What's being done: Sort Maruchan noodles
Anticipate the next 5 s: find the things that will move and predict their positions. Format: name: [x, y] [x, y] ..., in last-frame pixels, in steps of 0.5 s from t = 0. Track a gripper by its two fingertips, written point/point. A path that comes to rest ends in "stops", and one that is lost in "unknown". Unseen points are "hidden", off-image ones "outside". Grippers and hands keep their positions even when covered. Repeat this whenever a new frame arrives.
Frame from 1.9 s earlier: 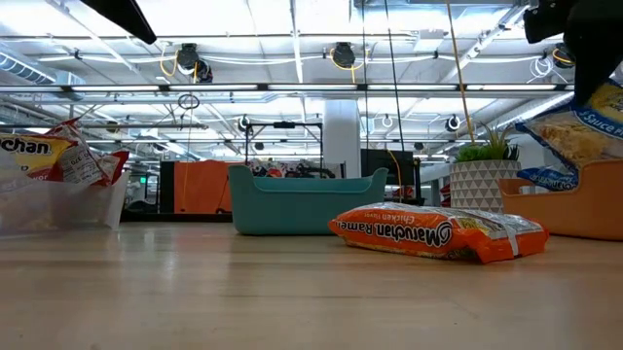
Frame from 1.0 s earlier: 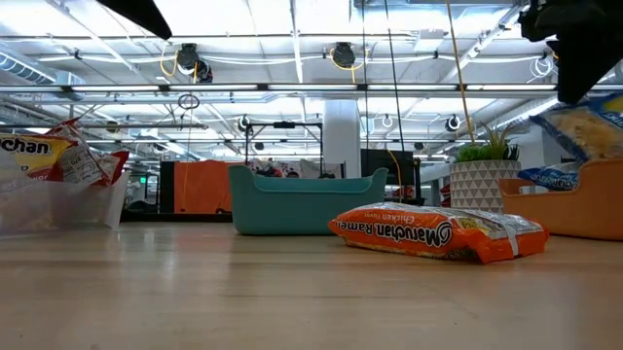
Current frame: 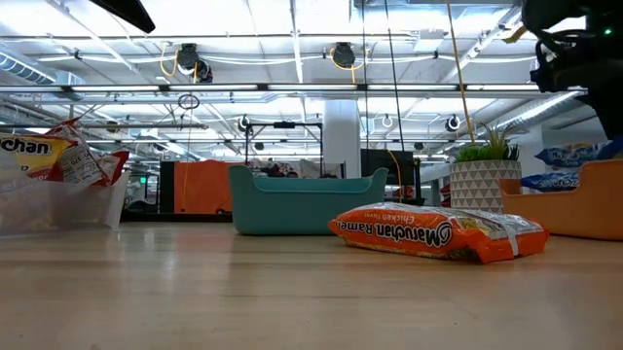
orange ramen packet: [439, 232] [439, 232] [439, 232] [439, 232] [439, 232] [439, 232] [440, 232] [442, 232] [418, 216] [376, 188] [338, 152]
robot's left gripper: [155, 32]/[144, 22] [162, 35]/[153, 27] [170, 28]/[160, 18] [182, 44]/[159, 45] [265, 122]/[242, 139] [324, 206]/[315, 234] [333, 228]/[327, 251] [343, 228]/[338, 250] [347, 239]/[344, 248] [347, 210]/[347, 211] [321, 82]/[321, 82]
robot's right gripper: outside [586, 127]/[591, 128] [442, 66]/[445, 71] [395, 15]/[395, 21] outside outside outside outside outside outside outside

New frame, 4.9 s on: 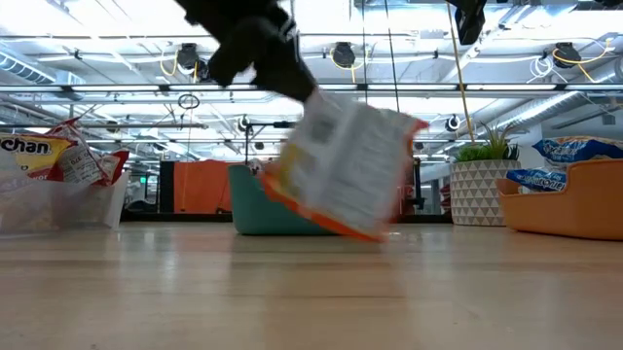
orange ramen packet: [343, 165] [320, 100] [297, 104] [281, 128] [275, 134] [296, 157] [314, 184] hidden hidden hidden hidden
robot's left gripper: [326, 108]/[326, 109] [303, 33]/[303, 33] [295, 66]/[295, 67] [282, 93]/[282, 94] [282, 94]/[281, 94] [287, 90]/[281, 94] [278, 96]/[270, 102] [244, 87]/[232, 86] [235, 65]/[220, 61] [211, 45]/[194, 38] [206, 2]/outside
robot's right gripper: outside outside outside outside outside outside outside [411, 6]/[411, 14] outside outside outside

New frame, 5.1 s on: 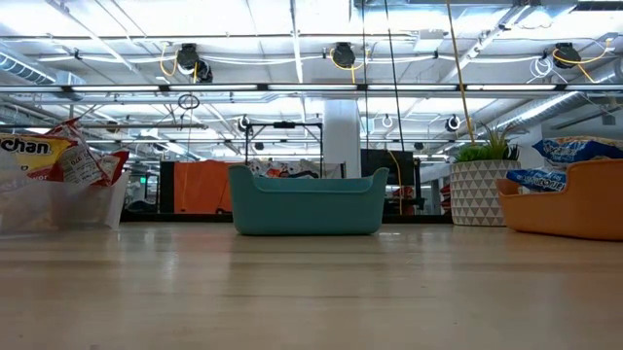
orange ramen packet: hidden hidden hidden hidden hidden hidden hidden hidden [589, 173] [526, 107] [441, 38]
robot's right gripper: outside outside outside outside outside outside outside outside outside [518, 43]/[518, 43] outside

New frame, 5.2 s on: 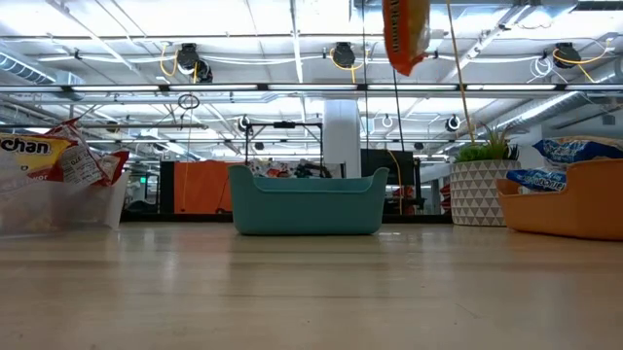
orange ramen packet: [406, 14] [388, 27] [387, 26] [382, 38] [370, 44] [361, 44] [338, 65] [316, 86] [306, 108] [297, 130] [279, 153]
robot's left gripper: outside [304, 27]/[314, 16] [342, 22]/[367, 14] [370, 45]/[401, 33] [368, 42]/[383, 40] [354, 30]/[364, 30] [315, 63]/[324, 68] [309, 74]/[318, 82] [301, 114]/[308, 124] [297, 127]/[303, 136] [297, 130]/[305, 144]
robot's right gripper: outside outside outside outside [391, 5]/[391, 5] outside outside stops

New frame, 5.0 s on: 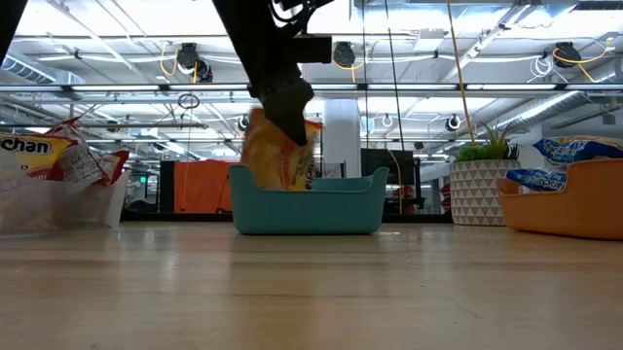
orange ramen packet: [278, 153] [289, 157] [312, 176] [315, 180] [318, 184] stops
robot's left gripper: [295, 129]/[303, 143] [317, 130]/[325, 139] [366, 101]/[371, 101] [319, 153]/[282, 152] [330, 171]/[312, 176] [340, 135]/[333, 141] [306, 53]/[303, 46] [234, 76]/[234, 73] [188, 97]/[187, 94] [169, 91]/[167, 87] [161, 92]/[157, 89]
robot's right gripper: outside outside outside outside outside outside outside outside [420, 8]/[420, 8] [441, 38]/[441, 38] [477, 77]/[477, 78]

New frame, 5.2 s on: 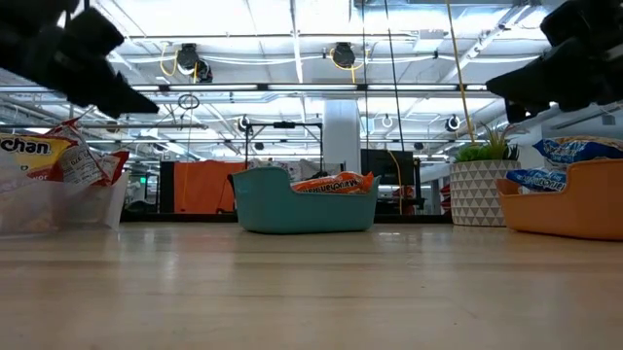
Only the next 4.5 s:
robot's left gripper: [159, 110]/[156, 107] [160, 136]/[157, 134] [160, 126]/[155, 123] [159, 138]/[156, 135] [160, 137]/[156, 134] [164, 125]/[160, 122] [163, 122]/[160, 120] [162, 114]/[158, 111] [160, 109]/[157, 106] [160, 109]/[157, 106]
robot's right gripper: [486, 77]/[486, 78] [488, 57]/[488, 57] [480, 73]/[480, 73] [490, 73]/[490, 73] [512, 66]/[511, 67] [512, 70]/[512, 70] [507, 75]/[506, 75] [507, 75]/[506, 75] [507, 75]/[507, 75] [525, 68]/[524, 68]

